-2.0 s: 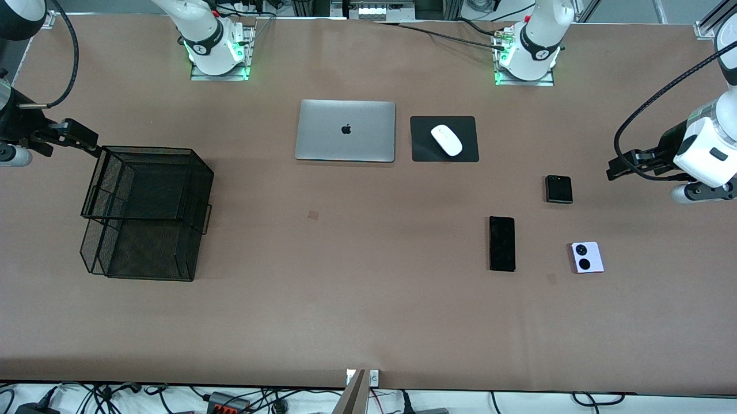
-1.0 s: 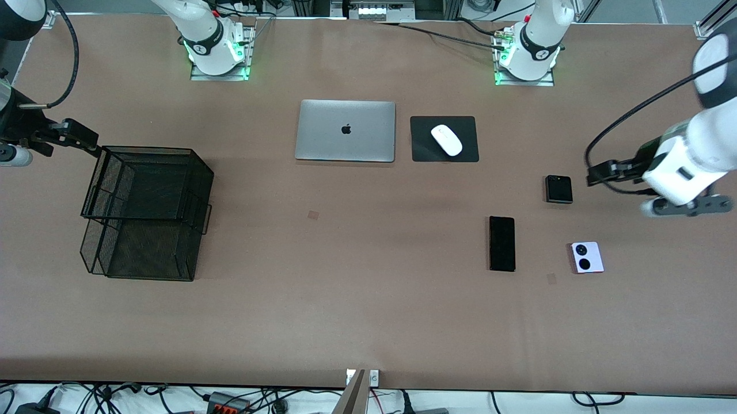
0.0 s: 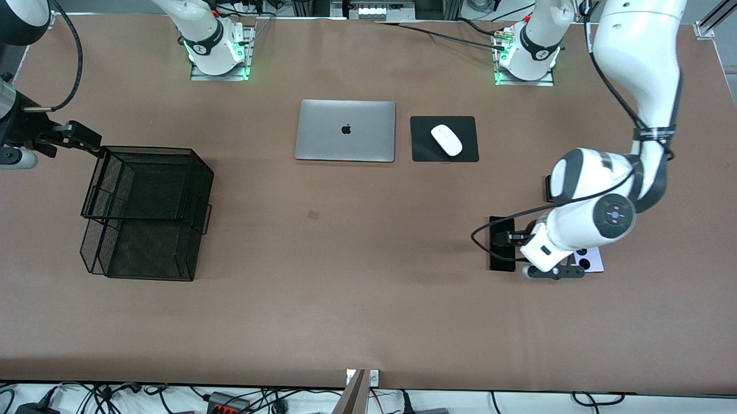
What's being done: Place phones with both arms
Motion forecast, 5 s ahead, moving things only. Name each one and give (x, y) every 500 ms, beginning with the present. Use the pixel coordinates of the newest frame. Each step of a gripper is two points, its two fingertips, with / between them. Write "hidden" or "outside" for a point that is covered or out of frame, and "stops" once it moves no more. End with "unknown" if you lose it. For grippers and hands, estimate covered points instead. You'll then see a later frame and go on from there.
long black smartphone: (502, 244) (502, 244) (502, 244) (502, 244) (502, 244) (502, 243) (483, 238) (448, 230) (413, 222) (362, 216) (340, 220)
robot's left gripper: (500, 243)/(532, 243) (495, 249)/(526, 253) (484, 249)/(514, 254) (491, 251)/(521, 256) (488, 251)/(518, 255) (485, 250)/(512, 255) (487, 251)/(510, 255) (466, 249)/(491, 249) (410, 238)/(435, 232) (347, 231)/(372, 226) (326, 228)/(351, 227)
robot's right gripper: (57, 154)/(101, 155) (62, 157)/(105, 158) (62, 157)/(106, 158) (62, 159)/(105, 160) (63, 162)/(106, 163) (63, 162)/(106, 163) (64, 163)/(107, 163) (65, 164)/(108, 164) (66, 168)/(109, 169) stops

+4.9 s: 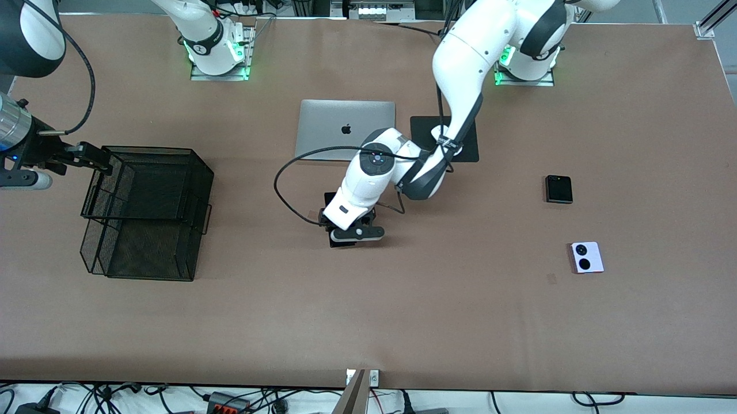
robot's left gripper: (327, 228)/(352, 227) (326, 230)/(350, 230) (325, 236)/(350, 237) (321, 238)/(351, 240) (352, 256)/(385, 259) (389, 254)/(424, 258) (448, 256)/(485, 261) (514, 245)/(551, 254) (539, 238)/(574, 252) (555, 228)/(586, 245) (557, 218)/(586, 233)
robot's right gripper: (66, 172)/(108, 172) (70, 175)/(112, 175) (72, 177)/(113, 177) (72, 177)/(113, 177) (94, 181)/(136, 178) (158, 194)/(196, 186) (187, 201)/(223, 191) (251, 221)/(285, 207) (301, 231)/(333, 221) (317, 226)/(347, 219) (324, 227)/(354, 221)

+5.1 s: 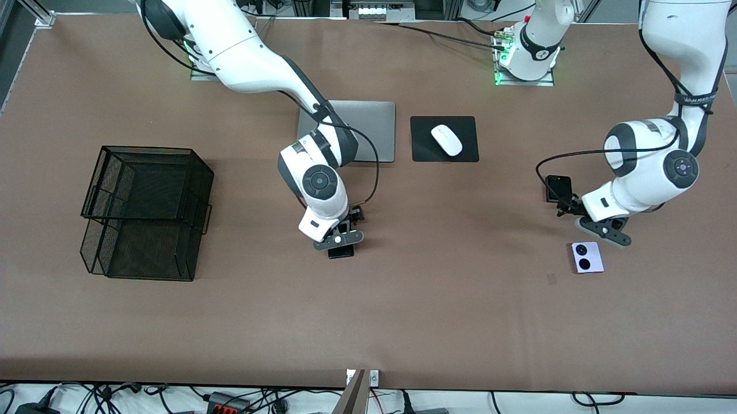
long black smartphone: (339, 231) (339, 231) (339, 231) (339, 233) (316, 240) (241, 233) (175, 219) (145, 205) (140, 190) (142, 186) (136, 184)
small black folded phone: (558, 189) (558, 189) (558, 189) (558, 189) (558, 189) (558, 189) (558, 189) (557, 188) (546, 187) (499, 190) (443, 198)
robot's left gripper: (559, 215)/(588, 229) (561, 198)/(589, 209) (550, 187)/(578, 190) (543, 187)/(571, 190) (543, 188)/(571, 191) (544, 189)/(571, 192) (545, 191)/(569, 195) (546, 192)/(568, 195) (533, 190)/(556, 191) (487, 197)/(513, 192) (433, 208)/(458, 199)
robot's right gripper: (323, 229)/(352, 222) (321, 230)/(351, 224) (322, 231)/(351, 225) (325, 232)/(349, 228) (310, 237)/(337, 234) (226, 233)/(254, 222) (156, 220)/(179, 199) (128, 215)/(141, 188) (126, 203)/(132, 175) (133, 199)/(138, 172) (124, 196)/(133, 169)

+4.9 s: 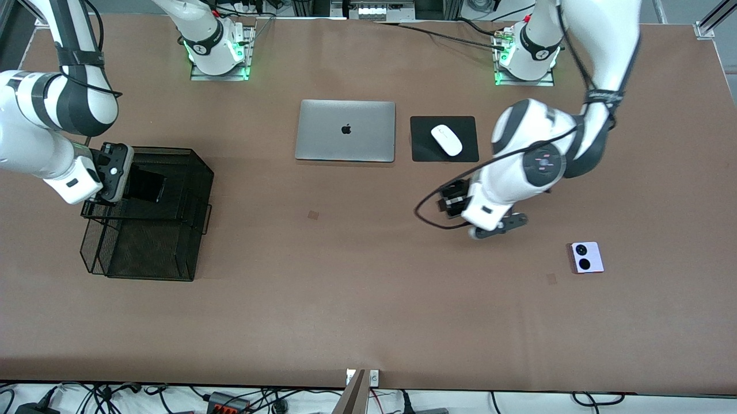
small black folded phone: (456, 197) (397, 203) (369, 209) (351, 211) (342, 217) (342, 221) (343, 228) stops
robot's left gripper: (445, 206)/(470, 198) (383, 212)/(408, 203) (357, 216)/(382, 207) (340, 216)/(363, 207) (330, 225)/(354, 222) (330, 225)/(354, 224) (328, 231)/(357, 231) (333, 242)/(364, 243) (367, 258)/(401, 263) (424, 254)/(461, 263) (495, 244)/(532, 254)
robot's right gripper: (126, 196)/(134, 169) (113, 193)/(134, 173) (110, 190)/(138, 183) (113, 188)/(140, 188) (116, 187)/(143, 186) (120, 181)/(146, 181) (122, 180)/(149, 180) (115, 182)/(148, 181) (90, 179)/(126, 178) (54, 169)/(96, 168) (36, 167)/(80, 168)

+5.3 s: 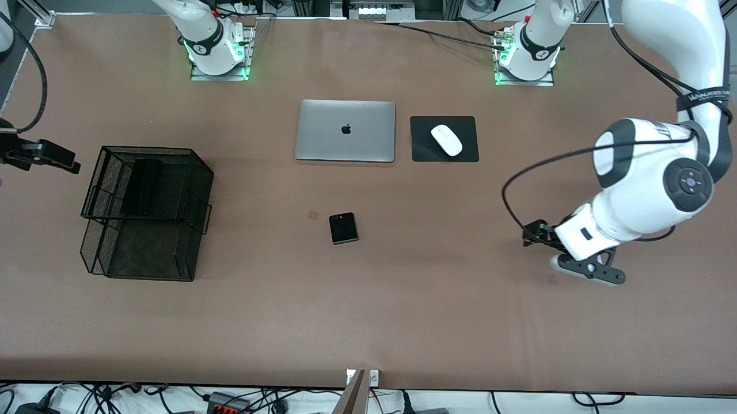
small black folded phone: (343, 228) (343, 228) (343, 228) (343, 228) (343, 228) (343, 228) (343, 228) (343, 228) (343, 228) (342, 228) (324, 230)
lilac folded phone: hidden (587, 258) (587, 258) (587, 258) (587, 258) (587, 258) (587, 258) (587, 258) (587, 258) (585, 257) (571, 251)
robot's left gripper: (525, 243)/(562, 254) (558, 244)/(593, 253) (569, 248)/(602, 254) (585, 257)/(618, 260) (575, 257)/(606, 259) (570, 258)/(600, 258) (572, 259)/(602, 259) (573, 261)/(602, 260) (573, 261)/(598, 260) (573, 261)/(598, 260) (559, 257)/(583, 254)
robot's right gripper: (31, 166)/(76, 170) (32, 169)/(79, 171) (114, 191)/(157, 186) (207, 217)/(242, 207) (261, 231)/(292, 219) (313, 228)/(343, 219) (325, 228)/(353, 220) (330, 228)/(359, 221) (328, 230)/(357, 222) (330, 231)/(354, 224) (314, 240)/(340, 236)

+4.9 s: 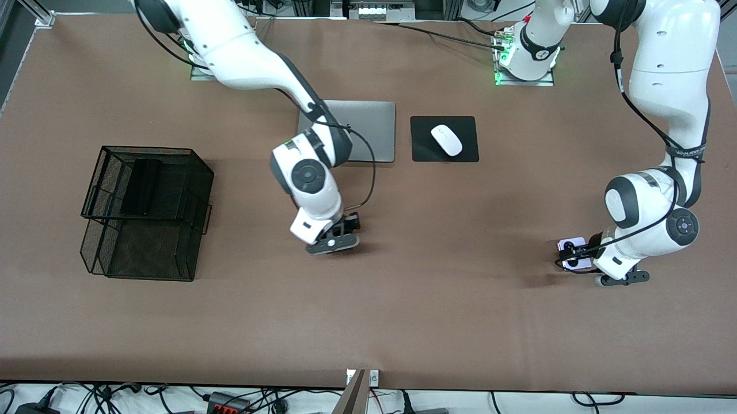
small black folded phone: (340, 230) (253, 232) (170, 212) (158, 200) (160, 193) stops
lilac folded phone: (575, 253) (554, 243) (499, 223) (431, 220) (376, 222) (350, 223) (342, 223) (344, 226) stops
robot's left gripper: (561, 258)/(585, 255) (539, 249)/(563, 241) (491, 236)/(514, 220) (415, 224)/(437, 206) (361, 231)/(385, 221) (333, 221)/(360, 223) (326, 223)/(352, 227) (328, 227)/(354, 230) (330, 229)/(359, 232) (330, 235)/(361, 238) (364, 251)/(399, 256)
robot's right gripper: (323, 238)/(348, 233) (232, 230)/(262, 231) (151, 209)/(182, 211) (144, 187)/(173, 189) (146, 182)/(174, 185) (150, 186)/(177, 189) (144, 187)/(177, 190) (127, 186)/(163, 189) (94, 198)/(134, 201) (83, 195)/(125, 198) (103, 198)/(144, 200)

